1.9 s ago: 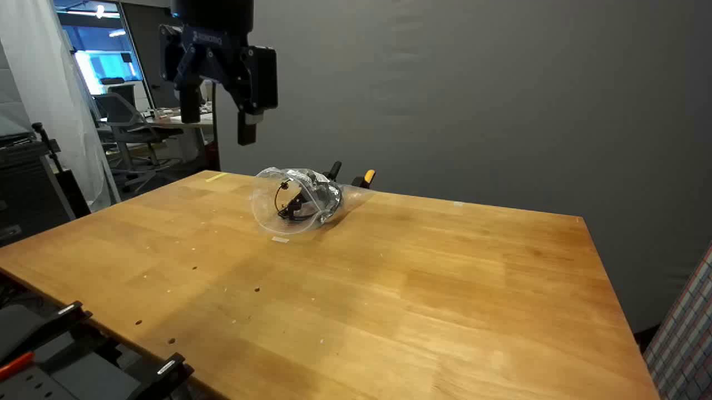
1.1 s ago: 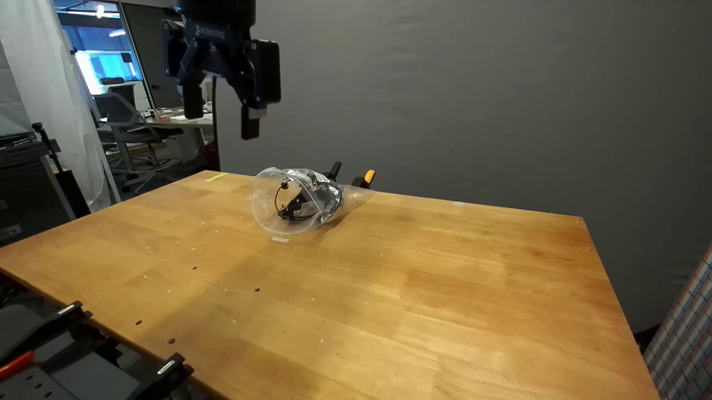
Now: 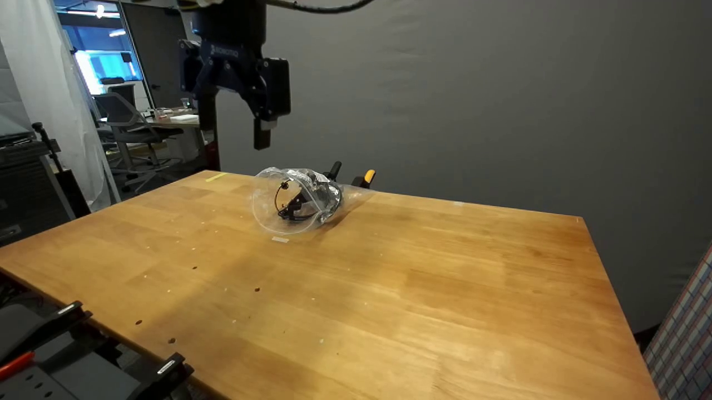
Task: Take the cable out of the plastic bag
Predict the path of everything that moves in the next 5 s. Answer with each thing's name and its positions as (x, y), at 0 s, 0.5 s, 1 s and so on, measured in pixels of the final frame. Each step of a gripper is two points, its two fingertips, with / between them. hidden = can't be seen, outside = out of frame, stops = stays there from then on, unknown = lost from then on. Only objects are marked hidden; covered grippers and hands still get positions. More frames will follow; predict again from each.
clear plastic bag: (303, 200) (303, 200) (303, 200) (303, 200) (303, 200) (305, 200) (305, 200) (307, 200) (312, 201) (317, 199) (319, 197)
gripper: (261, 148)/(211, 132) (288, 167)/(248, 151) (297, 183)/(263, 167) (301, 203)/(271, 186) (290, 203)/(263, 185) (306, 201)/(281, 181) (300, 201)/(274, 181) (305, 205)/(279, 186) (311, 220)/(287, 201) (317, 217)/(295, 200) (317, 212)/(306, 204)

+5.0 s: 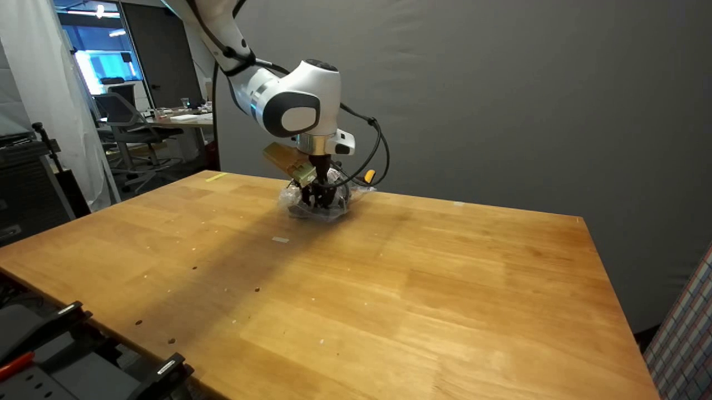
black cable bundle: (318, 200) (317, 200) (300, 202) (281, 205) (263, 208) (214, 210) (165, 212) (122, 215) (154, 220) (182, 226) (163, 250)
clear plastic bag: (319, 197) (319, 197) (313, 198) (306, 200) (299, 201) (297, 203) stops
gripper: (317, 212)/(306, 204) (315, 209)/(312, 207) (311, 209)/(309, 207) (272, 215)/(270, 213) (246, 216)/(244, 215) (207, 206)/(205, 204) (123, 196)/(121, 194) (79, 173)/(77, 171) (147, 183)/(145, 182) (182, 212)/(181, 210) (218, 217)/(216, 207)

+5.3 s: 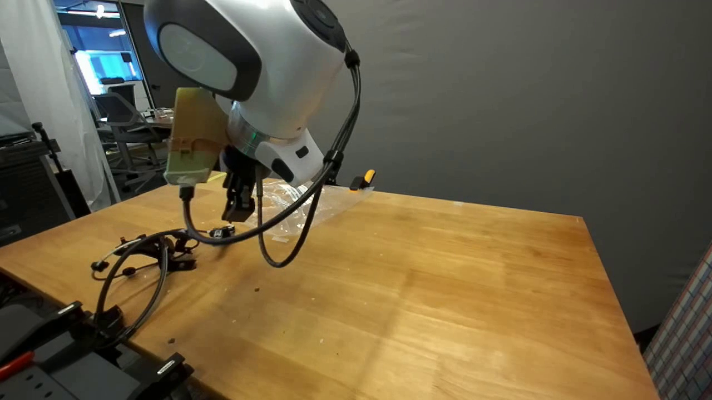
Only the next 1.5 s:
gripper: (226, 220)/(226, 192) (256, 202)/(252, 162) (248, 189)/(240, 156) (251, 192)/(243, 159)

